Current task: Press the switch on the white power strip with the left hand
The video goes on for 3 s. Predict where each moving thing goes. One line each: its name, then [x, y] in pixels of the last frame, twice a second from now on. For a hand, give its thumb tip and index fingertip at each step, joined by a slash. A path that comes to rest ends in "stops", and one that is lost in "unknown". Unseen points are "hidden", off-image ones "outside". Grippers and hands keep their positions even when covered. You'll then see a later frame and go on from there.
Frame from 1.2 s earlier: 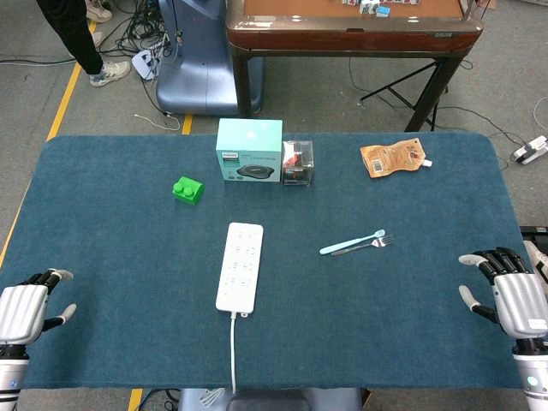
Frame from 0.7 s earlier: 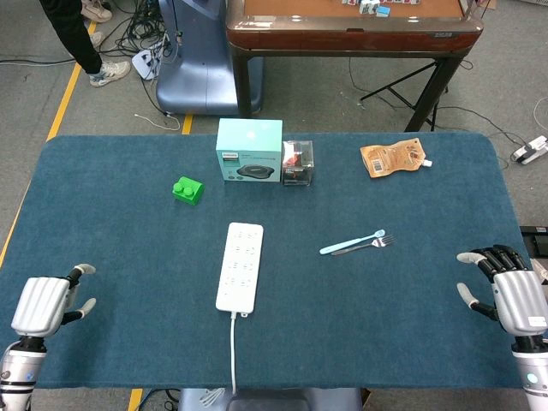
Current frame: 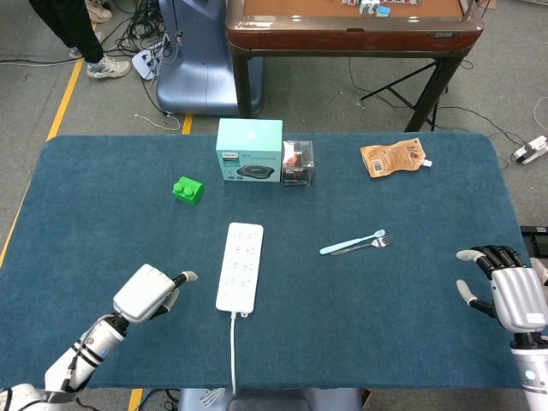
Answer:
left robot hand: [177, 291]/[195, 277] [207, 306]/[225, 293] [212, 303]/[227, 290] [215, 305]/[231, 291] [217, 306]/[235, 293] stops

